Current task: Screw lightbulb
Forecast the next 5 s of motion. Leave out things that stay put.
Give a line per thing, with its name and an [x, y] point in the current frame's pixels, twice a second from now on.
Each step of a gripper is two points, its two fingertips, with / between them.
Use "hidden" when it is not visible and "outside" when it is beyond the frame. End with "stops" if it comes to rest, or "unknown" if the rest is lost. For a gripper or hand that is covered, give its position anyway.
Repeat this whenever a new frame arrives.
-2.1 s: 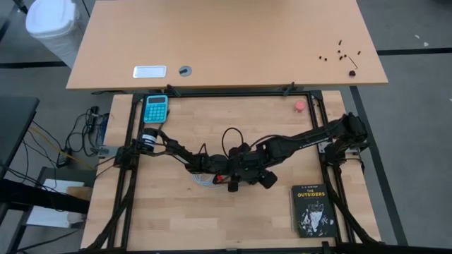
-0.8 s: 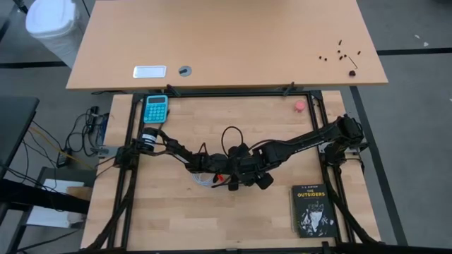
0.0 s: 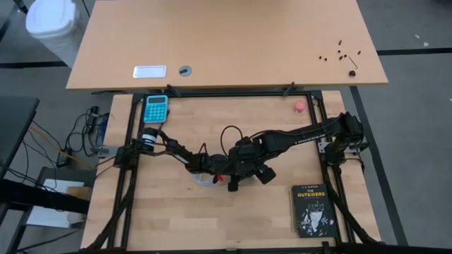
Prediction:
white lamp socket with wires: [245, 175] [245, 175] [245, 175] [245, 175] [244, 177] [243, 179] [243, 179] [245, 174] [246, 169] [246, 166] [246, 163]
robot's left gripper: [251, 167]/[251, 176] [251, 167]/[251, 176] [251, 167]/[251, 176] [251, 167]/[251, 176] [252, 170]/[251, 179] [252, 174]/[250, 183] [252, 174]/[251, 182] [252, 167]/[252, 176] [250, 161]/[252, 169] [248, 157]/[251, 165] [247, 157]/[250, 165]
robot's right gripper: [253, 172]/[245, 160] [252, 172]/[244, 161] [252, 173]/[244, 161] [253, 172]/[245, 161] [254, 177]/[244, 168] [255, 179]/[243, 173] [254, 179]/[242, 172] [252, 179]/[245, 167] [249, 173]/[249, 161] [246, 167]/[251, 157] [244, 162]/[253, 155]

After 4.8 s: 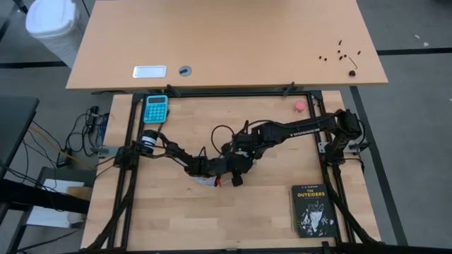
white lightbulb: [243, 155] [242, 154] [242, 153] [245, 150] [248, 154] [249, 157] [248, 163] [247, 170] [246, 176] stops
white lamp socket with wires: [246, 164] [246, 163] [246, 163] [246, 163] [246, 163] [246, 163] [245, 169] [243, 175] [242, 179] stops
robot's left gripper: [248, 157]/[250, 165] [247, 157]/[250, 165] [247, 157]/[250, 166] [247, 157]/[250, 166] [247, 157]/[250, 166] [247, 157]/[250, 166] [247, 159]/[250, 167] [250, 168]/[251, 177] [251, 174]/[250, 183] stops
robot's right gripper: [245, 163]/[252, 155] [244, 162]/[253, 154] [241, 163]/[250, 152] [241, 154]/[249, 143] [245, 148]/[250, 134] [250, 141]/[257, 126] [260, 158]/[254, 141] [265, 168]/[251, 159] [264, 175]/[249, 171] [263, 175]/[244, 170] [262, 176]/[243, 172]

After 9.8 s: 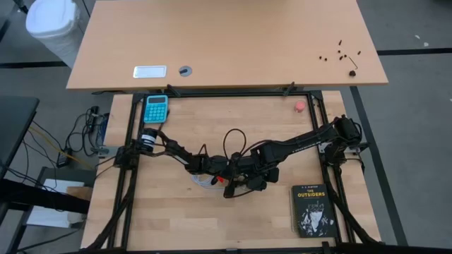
robot's left gripper: [251, 175]/[249, 184] [251, 175]/[249, 184] [251, 175]/[249, 184] [251, 175]/[250, 183] [251, 172]/[250, 181] [251, 168]/[251, 177] stops
robot's right gripper: [256, 178]/[241, 173] [254, 178]/[242, 175] [255, 178]/[243, 175] [255, 180]/[243, 175] [254, 182]/[244, 174] [250, 182]/[242, 171] [248, 181]/[242, 170] [244, 177]/[243, 165] [242, 179]/[239, 163] [237, 178]/[234, 160] [238, 177]/[236, 159]

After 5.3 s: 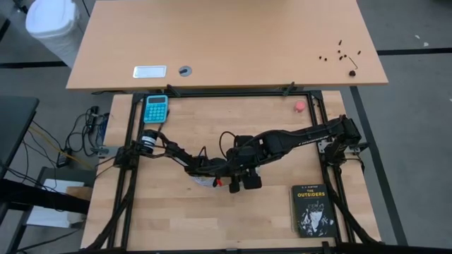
robot's right gripper: [241, 177]/[239, 159] [243, 174]/[240, 156] [242, 174]/[240, 156] [241, 174]/[239, 156] [241, 174]/[239, 156] [241, 174]/[239, 156] [241, 174]/[239, 156] [240, 174]/[238, 156] [246, 169]/[243, 152] [250, 165]/[249, 147] [268, 161]/[270, 144]

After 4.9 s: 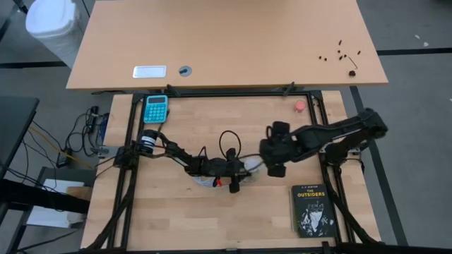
white lightbulb: [252, 164] [252, 166] [252, 167] [251, 169] [251, 171] [250, 174] [250, 174] hidden hidden hidden hidden
white lamp socket with wires: [247, 173] [247, 174] [246, 175] [246, 176] [245, 178] [244, 181] stops
robot's left gripper: [250, 166]/[251, 174] [250, 167]/[251, 176] [251, 168]/[251, 177] [251, 170]/[251, 178] [251, 171]/[251, 180] [252, 175]/[250, 184] stops
robot's right gripper: [266, 158]/[267, 140] [270, 174]/[271, 159] [263, 175]/[262, 159] [257, 177]/[257, 161] [263, 177]/[257, 161] [263, 173]/[250, 163] [261, 175]/[249, 165] [258, 176]/[244, 167] [258, 180]/[243, 171] [257, 184]/[242, 175] [256, 184]/[242, 176]

